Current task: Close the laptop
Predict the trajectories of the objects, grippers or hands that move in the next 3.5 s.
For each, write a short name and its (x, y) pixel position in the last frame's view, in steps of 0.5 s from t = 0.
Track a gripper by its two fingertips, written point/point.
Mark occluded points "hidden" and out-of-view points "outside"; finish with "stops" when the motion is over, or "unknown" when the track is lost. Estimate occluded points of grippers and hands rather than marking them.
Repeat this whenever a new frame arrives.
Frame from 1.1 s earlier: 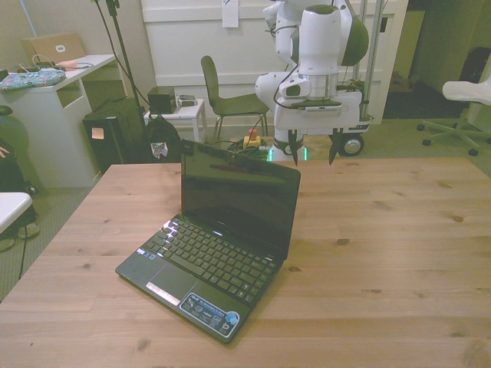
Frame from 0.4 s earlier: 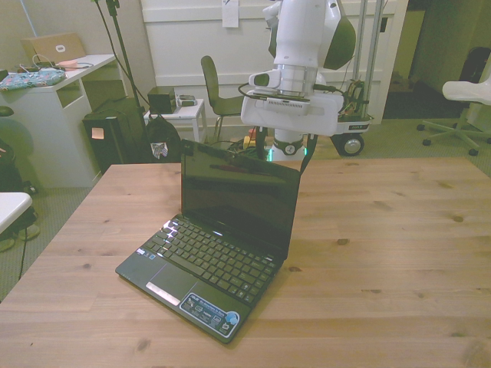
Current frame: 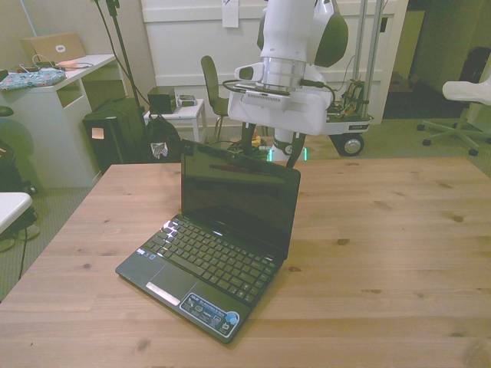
black laptop: (216, 242) (216, 242) (216, 242) (216, 242) (213, 246) (207, 256) (202, 270) (201, 276)
robot gripper: (245, 163)/(286, 173) (233, 161)/(269, 169) (231, 160)/(254, 166) (231, 160)/(240, 162) (209, 169)/(214, 171) (185, 192)/(190, 193) (175, 221)/(179, 222) (175, 228)/(179, 229)

